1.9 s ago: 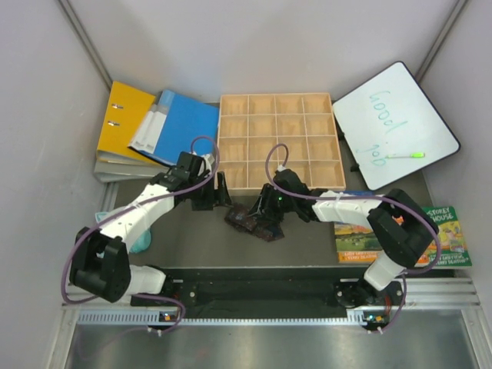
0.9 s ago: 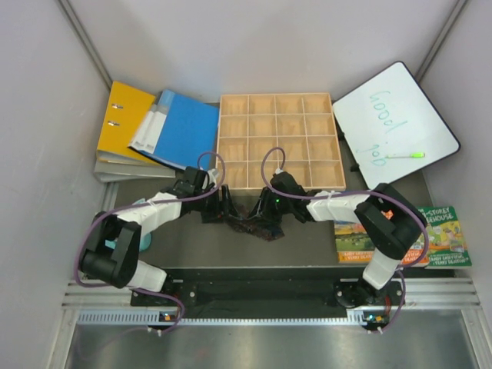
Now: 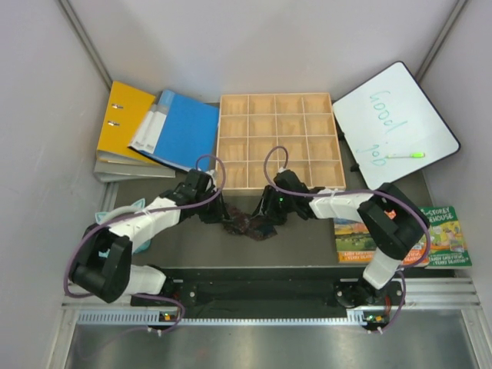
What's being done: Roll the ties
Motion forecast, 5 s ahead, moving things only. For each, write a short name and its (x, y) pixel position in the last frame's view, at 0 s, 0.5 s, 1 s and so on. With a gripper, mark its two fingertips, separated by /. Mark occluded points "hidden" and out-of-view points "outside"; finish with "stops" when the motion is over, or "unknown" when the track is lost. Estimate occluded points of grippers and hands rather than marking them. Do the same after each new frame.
dark patterned tie: (251, 223) (242, 221) (246, 218) (248, 215) (248, 214) (247, 214) stops
robot's left gripper: (225, 220)/(230, 219) (218, 215)/(224, 215) (228, 212)/(233, 213) (238, 215)/(242, 217) (242, 222)/(250, 226) (241, 225)/(256, 234) (244, 220)/(265, 230) (230, 234)/(230, 234) (226, 238)/(226, 238) (233, 230)/(233, 230) (235, 228)/(235, 228)
robot's right gripper: (253, 216)/(263, 221) (273, 197)/(284, 203) (291, 196)/(302, 202) (302, 196)/(313, 203) (304, 198)/(315, 205) (304, 199)/(315, 206) (298, 193)/(309, 201) (267, 180)/(280, 184) (246, 193)/(258, 195) (241, 199)/(253, 201) (238, 206)/(249, 209)

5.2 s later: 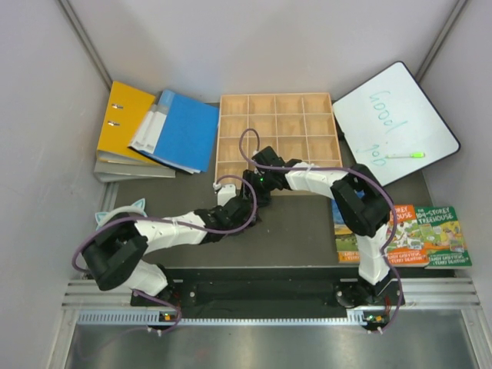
dark patterned tie: (244, 213) (244, 213) (244, 213) (244, 213) (244, 213) (244, 214) (245, 214) (250, 215) (248, 216) (241, 184) (238, 143)
robot's left gripper: (236, 225)/(236, 225) (235, 232)/(239, 232) (221, 226)/(245, 227) (219, 208)/(240, 209) (228, 208)/(247, 207) (230, 215)/(248, 213) (231, 217)/(248, 214) (244, 214)/(248, 213) (236, 217)/(242, 216) (234, 187)/(241, 186) (224, 136)/(231, 134)
robot's right gripper: (237, 206)/(248, 208) (240, 196)/(253, 199) (262, 199)/(277, 204) (283, 226)/(301, 231) (288, 236)/(307, 241) (288, 236)/(306, 241) (288, 236)/(305, 241) (288, 238)/(306, 243) (289, 230)/(306, 236) (291, 225)/(307, 230) (287, 221)/(303, 226)

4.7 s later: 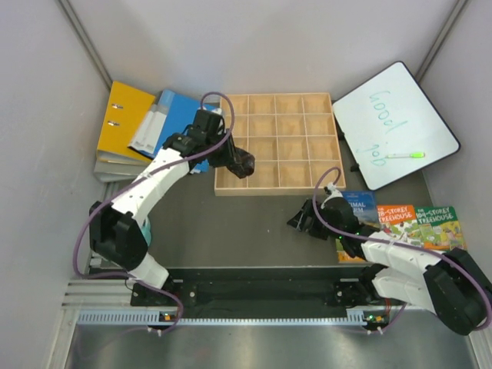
dark patterned tie: (241, 162) (236, 125) (233, 98) (232, 93) (231, 98) (233, 101) stops
robot's left gripper: (231, 163)/(238, 161) (222, 123)/(228, 120) (228, 98)/(233, 94) (228, 102)/(232, 99) (226, 103)/(229, 99) (225, 107)/(235, 92) (216, 112)/(225, 94) (205, 107)/(216, 88) (192, 151)/(209, 135) (174, 196)/(198, 186) (167, 202)/(192, 193)

